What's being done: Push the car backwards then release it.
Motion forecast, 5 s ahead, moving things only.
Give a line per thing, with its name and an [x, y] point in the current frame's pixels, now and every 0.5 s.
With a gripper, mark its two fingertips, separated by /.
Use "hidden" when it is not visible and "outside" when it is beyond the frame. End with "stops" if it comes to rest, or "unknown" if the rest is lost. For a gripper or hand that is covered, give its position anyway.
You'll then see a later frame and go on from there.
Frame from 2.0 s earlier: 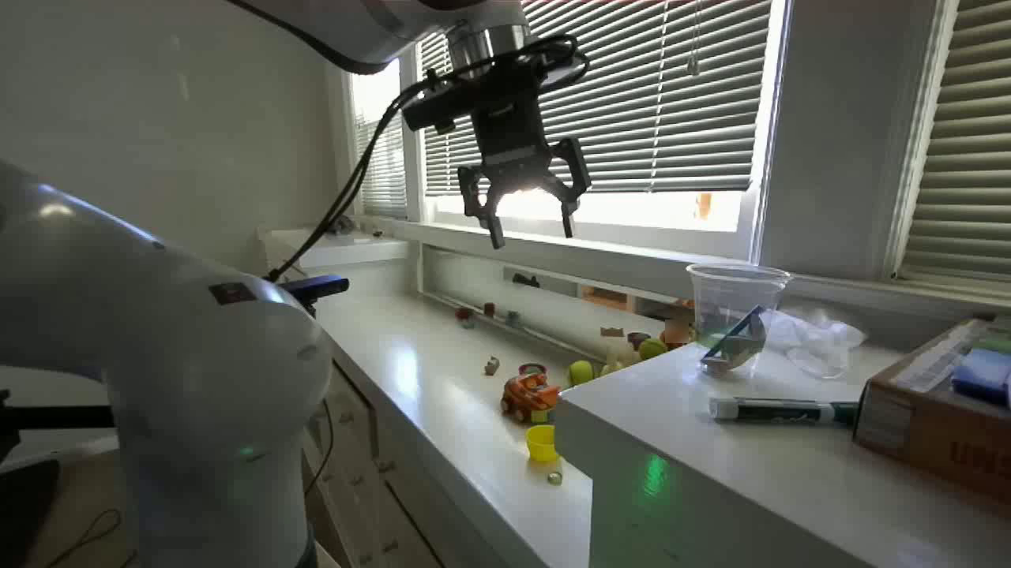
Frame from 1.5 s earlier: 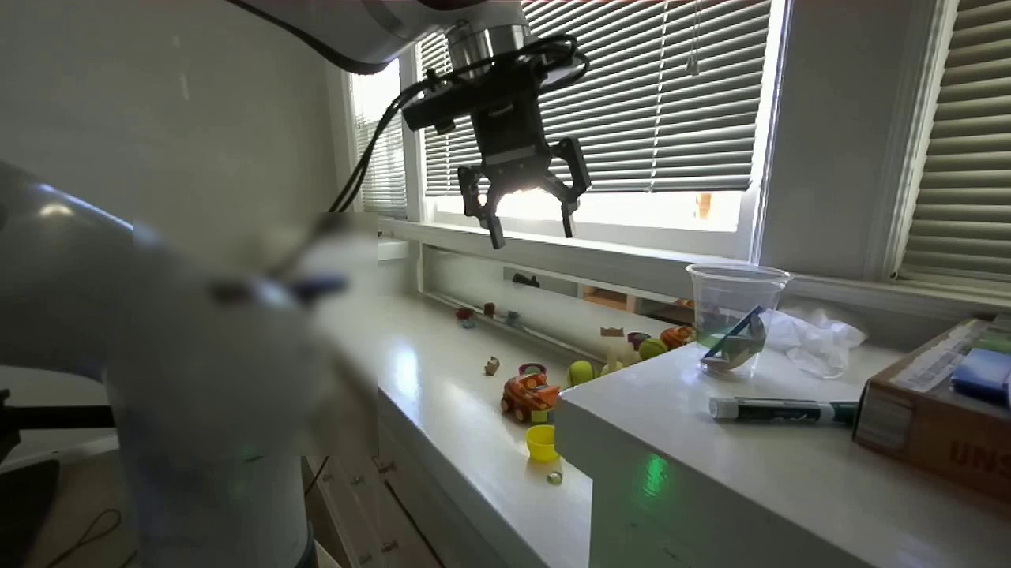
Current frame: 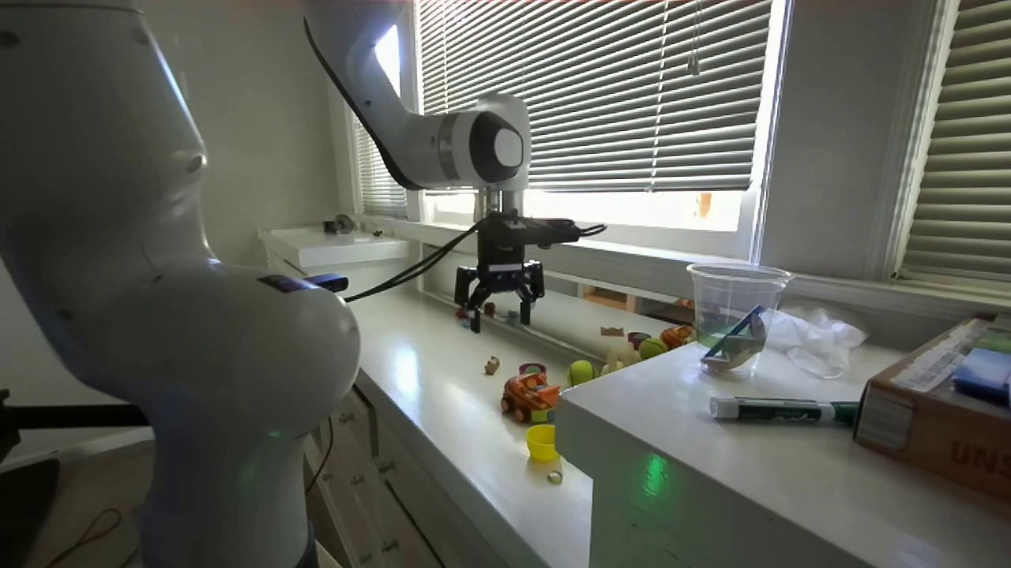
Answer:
orange toy car: [531, 399] [531, 399] [531, 399] [531, 399] [531, 399] [531, 399] [531, 399] [527, 397] [515, 390] [503, 384] [489, 377]
gripper: [525, 324]/[479, 332] [539, 341]/[498, 353] [545, 347]/[504, 359] [550, 350]/[509, 363] [543, 362]/[504, 377] [541, 372]/[506, 388] [543, 375]/[510, 392] [543, 381]/[514, 396] [535, 378]/[507, 393] [513, 366]/[486, 381] [503, 356]/[475, 370]

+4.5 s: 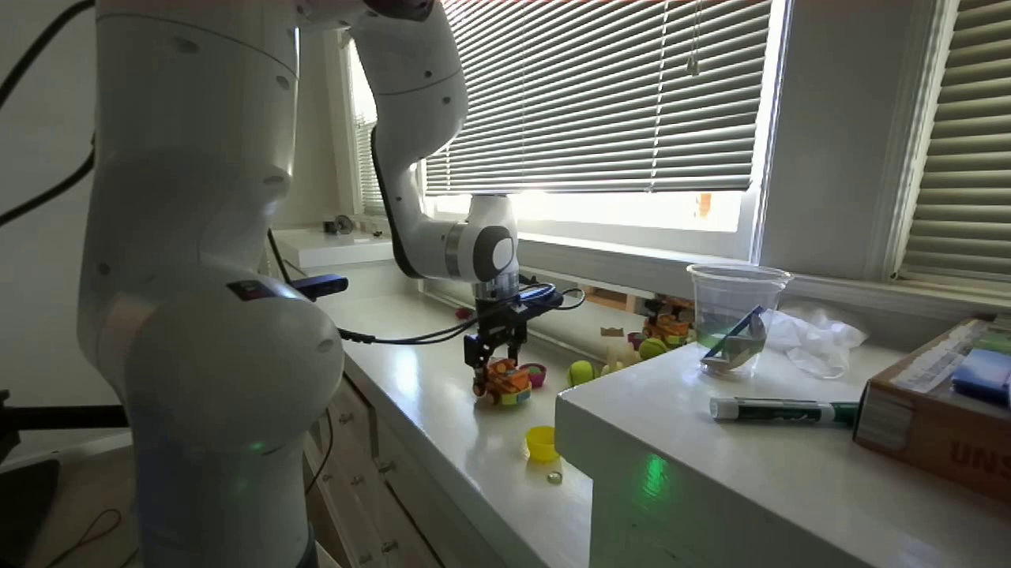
orange toy car: [502, 383] [488, 376] [474, 369] [469, 374] [473, 374] [480, 378] [494, 387] [505, 397] [518, 406] [525, 412] [532, 417]
gripper: [512, 365]/[485, 381] [502, 356]/[474, 369] [486, 354]/[457, 365] [480, 360]/[452, 372] [482, 361]/[454, 372] [491, 363]/[462, 375] [507, 372]/[476, 383] [518, 379]/[487, 392] [532, 388]/[499, 403] [539, 392]/[506, 408] [547, 398]/[513, 415]

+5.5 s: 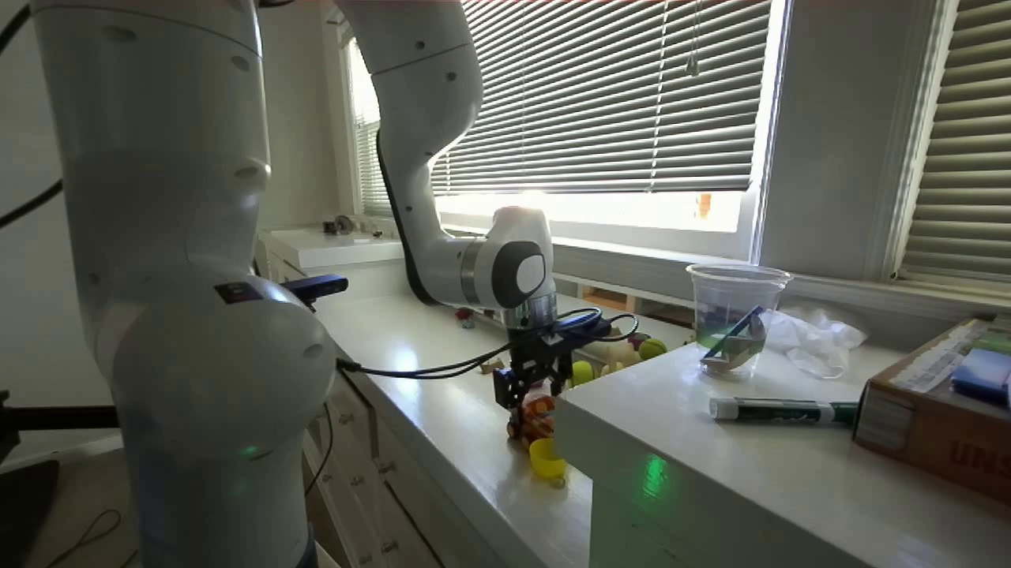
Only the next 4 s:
orange toy car: [540, 423] [537, 426] [525, 420] [482, 393] [434, 357] [400, 328] [390, 319] [381, 311] [374, 305]
gripper: [556, 404]/[521, 422] [553, 413]/[513, 433] [551, 401]/[512, 423] [545, 378]/[505, 399] [535, 364]/[494, 383] stops

